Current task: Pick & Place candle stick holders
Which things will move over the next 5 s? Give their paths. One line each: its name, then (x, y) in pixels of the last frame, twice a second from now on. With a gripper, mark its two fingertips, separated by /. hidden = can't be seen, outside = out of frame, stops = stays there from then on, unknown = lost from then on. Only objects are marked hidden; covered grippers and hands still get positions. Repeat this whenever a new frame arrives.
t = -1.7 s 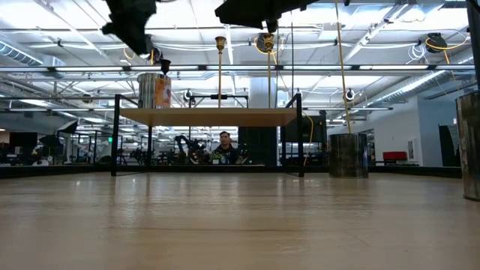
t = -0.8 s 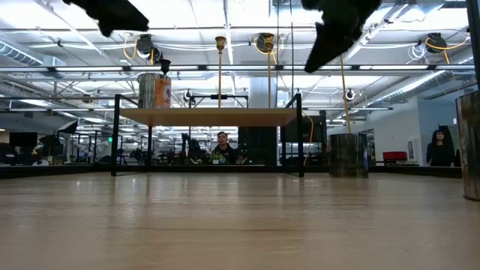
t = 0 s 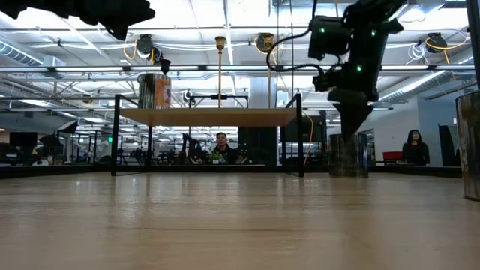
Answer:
shiny metal cylindrical candle holder: (348, 155) (334, 135) (320, 115) (269, 60) (231, 55) (227, 79) (227, 87) (231, 89) stops
robot's right gripper: (346, 134)/(349, 132) (344, 139)/(345, 139) (341, 117)/(341, 117) (266, 1)/(266, 2) (230, 35)/(230, 35) (230, 75)/(230, 75) (226, 71)/(227, 71) (220, 65)/(221, 65) (246, 45)/(248, 47) (247, 85)/(254, 87) (243, 83)/(251, 85)

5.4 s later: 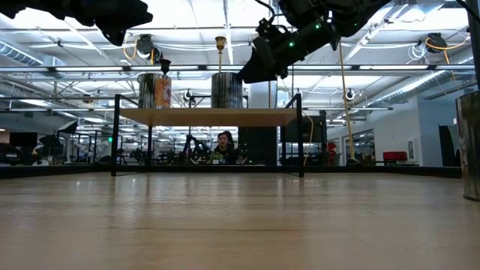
shiny metal cylindrical candle holder: (471, 146) (471, 146) (471, 146) (471, 146) (471, 146) (471, 146) (476, 129) (445, 91) (351, 48) (299, 53) (269, 69)
robot's right gripper: (239, 77)/(246, 80) (235, 73)/(242, 75) (229, 57)/(237, 61) (268, 20)/(263, 31) (402, 62)/(381, 74) outside/(473, 107) outside (428, 81)/(427, 82) (339, 47)/(339, 47) (267, 33)/(267, 33) (278, 60)/(278, 60)

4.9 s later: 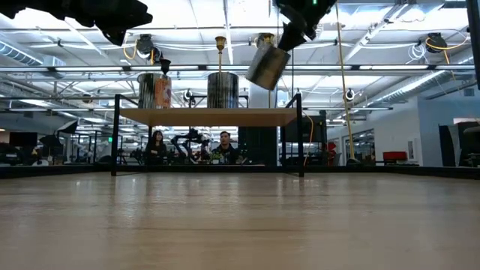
shiny metal cylindrical candle holder: (268, 67) (272, 78) (275, 87) stops
robot's left gripper: (150, 18)/(144, 11) (150, 18)/(144, 11) (150, 19)/(144, 11) (150, 19)/(144, 12) (150, 20)/(144, 13) (150, 20)/(144, 13) (148, 12)/(141, 4) (145, 3)/outside outside (110, 9)/(104, 2) (112, 37)/(107, 34)
robot's right gripper: (276, 54)/(276, 54) (281, 72)/(281, 72) (282, 74)/(282, 74) (278, 74)/(278, 74) (276, 81)/(277, 81) (272, 79)/(276, 80) (273, 51)/(277, 53) (298, 13)/(299, 17) (327, 12)/(325, 16) (352, 26)/(349, 29) (367, 47)/(363, 50)

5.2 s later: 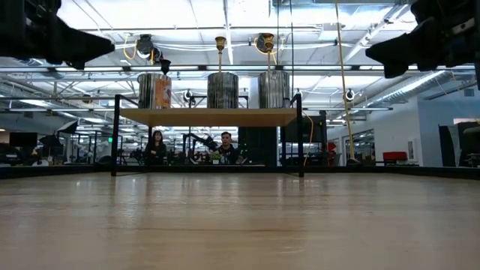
robot's left gripper: (114, 46)/(109, 43) (117, 59)/(113, 57) (118, 65)/(113, 63) (118, 68)/(114, 65) (118, 65)/(114, 62) stops
robot's right gripper: (371, 46)/(367, 48) (376, 62)/(372, 64) (376, 65)/(372, 67) (373, 68)/(369, 69) stops

